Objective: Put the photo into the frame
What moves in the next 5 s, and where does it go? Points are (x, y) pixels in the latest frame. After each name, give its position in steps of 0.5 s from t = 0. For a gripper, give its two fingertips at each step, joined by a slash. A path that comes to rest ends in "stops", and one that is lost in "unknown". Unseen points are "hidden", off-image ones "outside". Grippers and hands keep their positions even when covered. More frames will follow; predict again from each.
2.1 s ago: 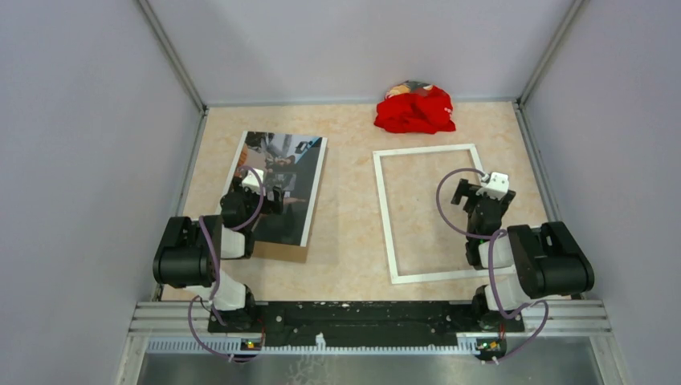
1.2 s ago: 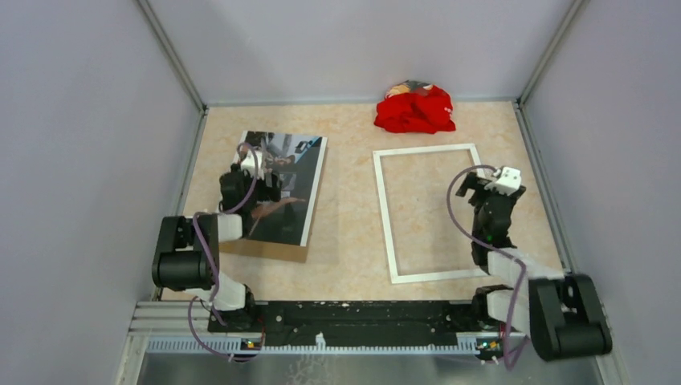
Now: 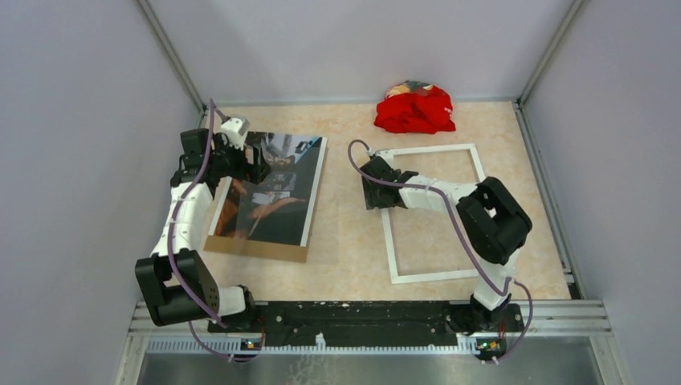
wooden picture frame: (436, 212) (420, 203) (404, 197) (395, 201) (390, 200) (399, 186) (404, 179) (405, 180) (406, 177) (407, 173) (400, 160)
robot's left gripper: (248, 160)/(272, 168) (258, 160)/(279, 173) (285, 134)/(298, 165) (313, 141)/(315, 171) (331, 157)/(330, 163) (333, 142)/(332, 150) (334, 138)/(334, 146) (337, 140)/(336, 148) (339, 133)/(338, 149) (323, 105)/(332, 142) (310, 110)/(321, 143)
robot's right gripper: (373, 203)/(392, 199) (378, 202)/(381, 202) (351, 179)/(354, 179) (347, 191)/(350, 190) (347, 190)/(351, 189) (402, 152)/(424, 141) (415, 158)/(439, 135) (377, 178)/(391, 153) (381, 168)/(385, 162) (405, 142)/(410, 139) (412, 122)/(418, 119)

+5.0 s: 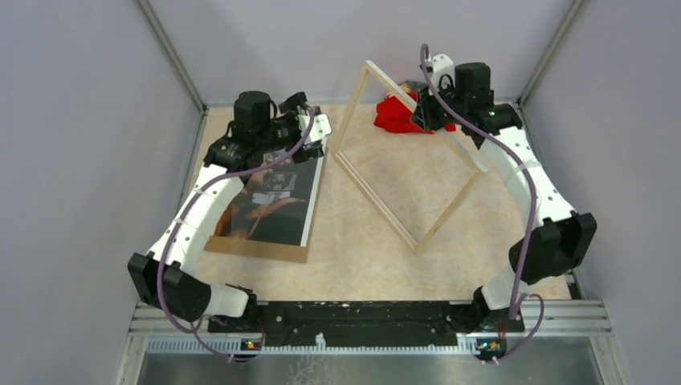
wooden picture frame: (400, 160) (381, 204) (379, 212) (379, 212) (380, 209) (380, 206) (384, 203) (402, 206) (416, 210) stops
photo print: (272, 187) (252, 196) stops
brown backing board: (268, 200) (252, 210) stops
clear plastic sheet: (271, 189) (252, 198) stops
robot's left gripper: (310, 110)/(321, 143) (305, 136)/(315, 165) (303, 145)/(313, 173) (304, 153)/(314, 179) (315, 137)/(328, 157) (320, 148)/(332, 166) (329, 162)/(338, 178) (333, 183)/(340, 200) (341, 209)/(346, 226) (274, 151)/(290, 170) (187, 190)/(207, 198)
robot's right gripper: (412, 122)/(418, 119) (424, 183)/(429, 180) (419, 189)/(425, 185) (409, 189)/(437, 183) (429, 218)/(457, 232) (421, 242)/(448, 257) (439, 208)/(463, 225) (458, 185)/(482, 201) (464, 170)/(489, 185) (379, 137)/(408, 142) (335, 183)/(361, 180)

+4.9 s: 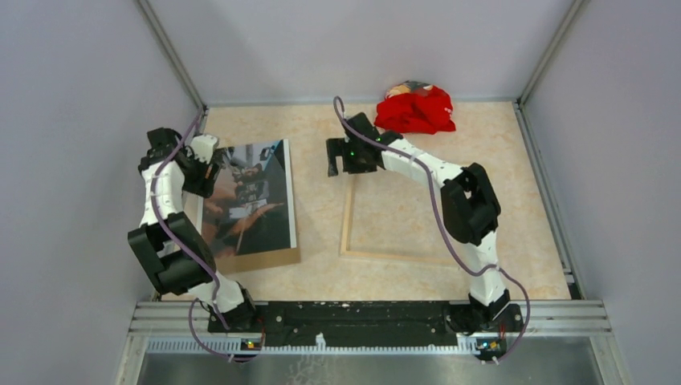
photo print: (248, 199) (248, 199) (248, 199) (252, 198) (262, 194) (263, 194) (264, 194) (267, 194) stops
brown backing board: (248, 213) (248, 213) (248, 213) (251, 211) (260, 208) (261, 207) (261, 207) (265, 208) (270, 209) stops
clear plastic sheet: (248, 201) (248, 201) (248, 201) (252, 200) (262, 196) (263, 196) (264, 196) (269, 194) (275, 192) (287, 191) (306, 197)
robot's left gripper: (192, 185)/(213, 193) (163, 210)/(183, 216) (160, 223)/(179, 229) (176, 208)/(194, 213) (198, 191)/(213, 196) (201, 191)/(215, 196) (203, 192)/(215, 196) (204, 192)/(215, 196) (207, 189)/(229, 199) (246, 167)/(259, 183) (275, 153)/(282, 173)
robot's right gripper: (330, 175)/(356, 172) (337, 193)/(362, 191) (304, 183)/(328, 180) (299, 194)/(322, 192) (299, 199)/(320, 200) (299, 200)/(316, 206) (302, 204)/(311, 211) (301, 204)/(303, 206) (309, 178)/(309, 178) (335, 165)/(336, 165) (361, 181)/(361, 180)

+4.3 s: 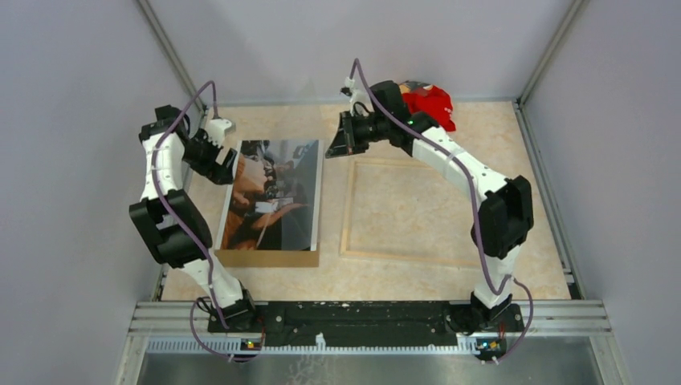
clear plastic sheet: (281, 188) (300, 195) (319, 202) (335, 207) (336, 207) (338, 207) (340, 210) (338, 210) (333, 208) (329, 206) (325, 205)
robot's left gripper: (214, 168)/(233, 182) (273, 161)/(281, 179) (280, 149)/(285, 172) (296, 166)/(297, 189) (304, 175)/(304, 187) (300, 169)/(300, 175) (301, 173)/(301, 173) (289, 186)/(289, 186) (285, 187)/(285, 187) stops
robot's right gripper: (326, 156)/(326, 156) (353, 175)/(353, 175) (369, 192)/(369, 192) (372, 196)/(372, 195) (378, 188)/(378, 188) (380, 186)/(380, 186) (372, 192)/(394, 179) (412, 205)/(436, 212) (401, 218)/(420, 229) (391, 217)/(404, 228) (382, 215)/(389, 223)

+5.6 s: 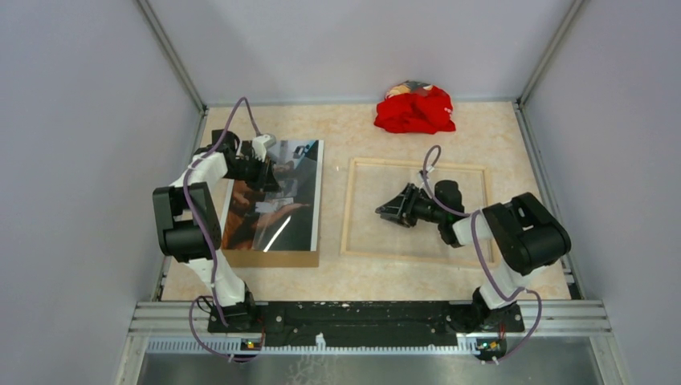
wooden picture frame: (419, 211) (419, 211) (419, 211) (419, 211) (418, 211) (381, 221) (379, 221) (381, 220) (395, 224) stops
brown backing board: (270, 210) (270, 210) (270, 210) (270, 210) (270, 210) (255, 203) stops
clear plastic sheet: (322, 203) (342, 184) (417, 162) (428, 165) (443, 170) (414, 176) (411, 174) (405, 156) (405, 144) (408, 145) (415, 152)
robot's left gripper: (280, 189)/(281, 189) (272, 179)/(287, 187) (307, 176)/(320, 190) (346, 185)/(358, 200) (344, 188)/(353, 197) (316, 189)/(321, 192) (314, 190)/(318, 192) (318, 188)/(322, 188) (323, 206)/(332, 205) (310, 179)/(327, 192) (344, 158)/(351, 177)
robot's right gripper: (376, 209)/(380, 214) (378, 176)/(378, 176) (439, 131)/(439, 131) (459, 143)/(459, 143) (455, 150)/(456, 150) (441, 154)/(442, 154) (438, 151)/(438, 151) (433, 132)/(434, 132) (436, 116)/(436, 116) (439, 114)/(439, 115) (449, 133)/(450, 133)

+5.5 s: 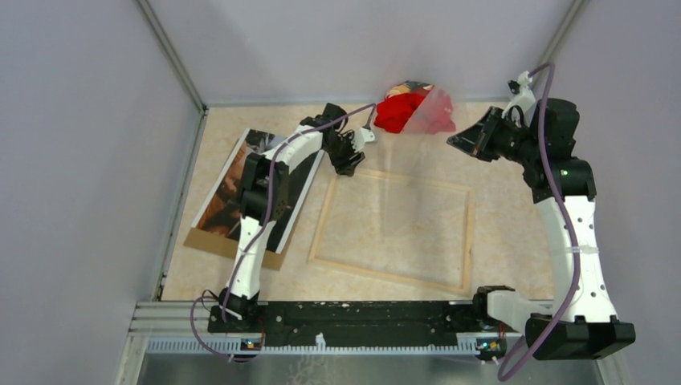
wooden picture frame: (396, 225) (400, 217) (406, 208) stops
clear plastic sheet: (420, 160) (418, 160) (418, 157) (415, 157) (395, 162) (393, 174) (390, 173) (389, 171) (379, 174) (373, 174) (370, 174)
robot's left gripper: (347, 163)/(351, 175) (343, 162)/(348, 170) (333, 159)/(345, 175) (312, 174)/(328, 188) (314, 193)/(329, 202) (313, 199)/(322, 202) (317, 208)/(321, 208) stops
robot's right gripper: (450, 139)/(450, 139) (447, 139)/(447, 139) (449, 133)/(449, 133) (440, 135)/(440, 136) (422, 134)/(422, 134) (415, 151)/(415, 151) (414, 147)/(414, 147) (411, 146)/(411, 146) (405, 151)/(405, 151) (392, 152)/(392, 152) (393, 152)/(393, 152)

